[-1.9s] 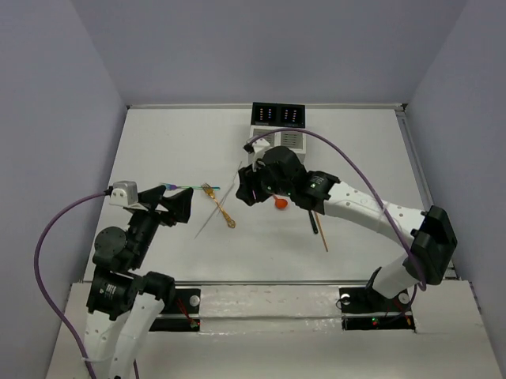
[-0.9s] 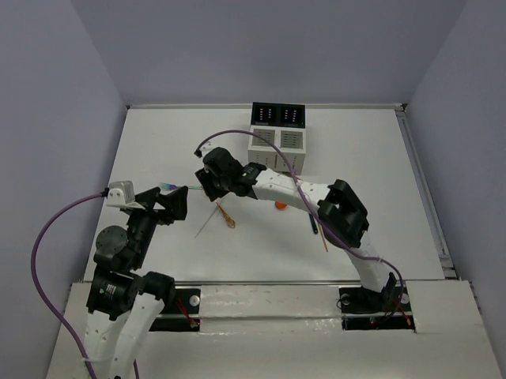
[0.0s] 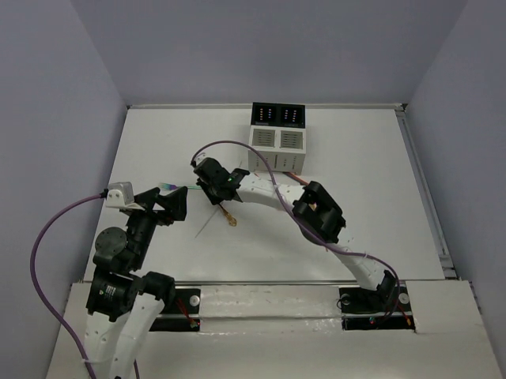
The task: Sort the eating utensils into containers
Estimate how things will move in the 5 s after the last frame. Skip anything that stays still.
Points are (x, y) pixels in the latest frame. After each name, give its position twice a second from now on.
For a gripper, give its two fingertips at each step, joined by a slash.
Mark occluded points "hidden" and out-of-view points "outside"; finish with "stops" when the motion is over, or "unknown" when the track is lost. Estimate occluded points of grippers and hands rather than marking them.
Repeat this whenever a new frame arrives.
gold fork: (219, 205) (220, 193) (223, 160) (273, 95) (274, 83) (261, 102) (257, 107) stops
right gripper: (212, 201)/(216, 203) (215, 189)/(219, 191) (219, 154)/(223, 155) (270, 96)/(275, 96) (271, 86)/(276, 86) (261, 91)/(269, 88) (222, 112)/(235, 123) (195, 163)/(208, 170) (185, 186)/(197, 190) (180, 186)/(192, 196) (184, 189)/(190, 193)

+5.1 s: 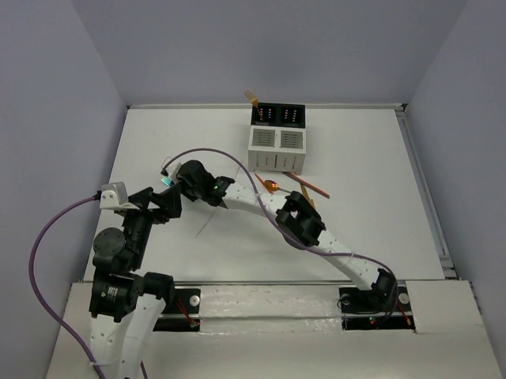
iridescent fork: (190, 189) (197, 186) (218, 104) (250, 86) (268, 81) (264, 98) (261, 105) stops
white chopstick: (216, 210) (217, 208) (237, 209) (239, 210) (240, 210) (240, 210) (240, 210) (240, 210) (240, 210) (240, 210) (250, 211)
right gripper: (185, 189)/(190, 193) (192, 185)/(197, 187) (216, 103)/(220, 106) (248, 84)/(253, 87) (266, 80)/(271, 81) (263, 98)/(267, 100) (263, 91)/(274, 88) (240, 156)/(249, 166) (245, 201)/(256, 201) (241, 201)/(253, 200) (246, 203)/(253, 201)

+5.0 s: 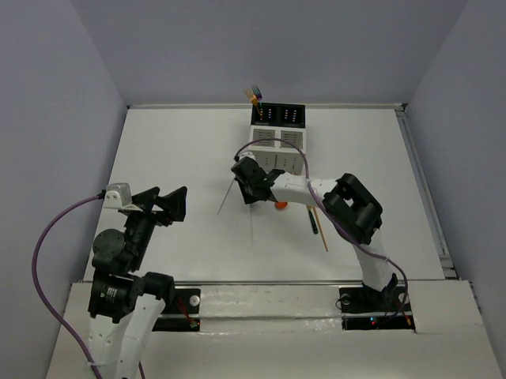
white chopstick: (251, 211) (253, 209) (266, 169) (288, 111) (296, 86) (299, 84) (296, 96) stops
white chopstick: (229, 188) (229, 188) (229, 188) (229, 188) (229, 188) (229, 188) (229, 188) (229, 188) (230, 188) (235, 190) (239, 193)
right gripper: (247, 203)/(253, 201) (244, 201)/(248, 200) (261, 160)/(266, 159) (288, 98)/(292, 99) (295, 90)/(299, 90) (296, 88)/(301, 89) (292, 97)/(299, 97) (248, 107)/(254, 123) (219, 190)/(233, 190) (220, 193)/(237, 194) (231, 196)/(242, 197)

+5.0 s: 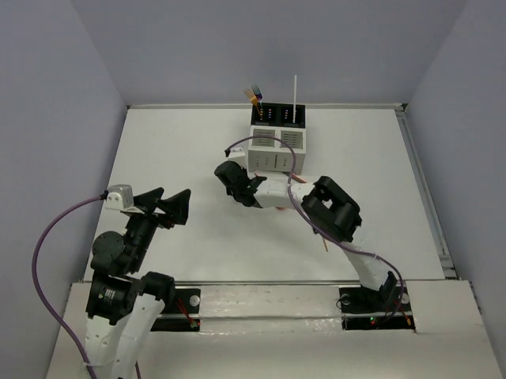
white chopstick: (239, 192) (248, 205) (246, 209) (245, 208) (252, 172) (296, 94) (302, 77) (298, 92) (295, 99) stops
right gripper: (230, 194)/(241, 196) (240, 214)/(250, 212) (236, 206)/(246, 203) (236, 201)/(243, 199) (247, 164)/(253, 164) (296, 96)/(300, 96) (299, 81)/(304, 81) (294, 97)/(300, 98) (293, 88)/(300, 99) (282, 140)/(293, 156) (295, 187)/(300, 195)

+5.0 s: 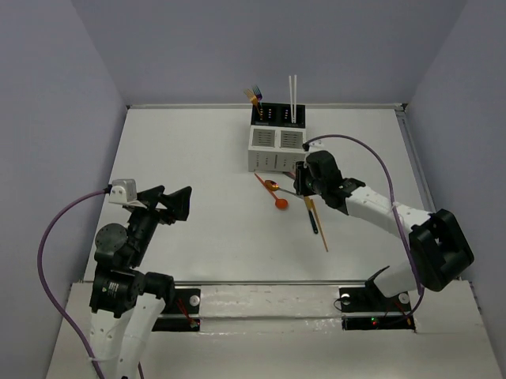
yellow-orange chopstick: (319, 225) (319, 225) (319, 225) (319, 225) (321, 226) (321, 222) (317, 193) (299, 105) (291, 70) (292, 83) hidden
right gripper: (295, 187)/(300, 195) (308, 187)/(316, 189) (314, 196)/(323, 197) (314, 205)/(323, 207) (315, 211)/(321, 211) (316, 207)/(322, 208) (314, 180)/(319, 181) (296, 107)/(301, 108) (286, 78)/(291, 79) (288, 88)/(293, 89) (286, 103)/(293, 103)

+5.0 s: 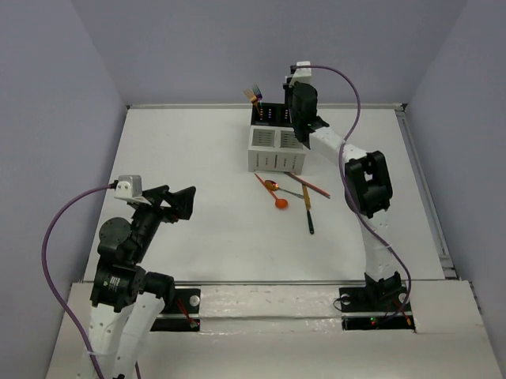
right gripper: (286, 103)/(293, 103) (302, 105)/(309, 109) (308, 175)/(316, 179) (306, 185)/(315, 186) (309, 188)/(319, 187) (312, 195)/(322, 194) (312, 194)/(322, 193) (309, 189)/(318, 188) (309, 192)/(317, 191) (309, 193)/(315, 192) (308, 205)/(315, 205)

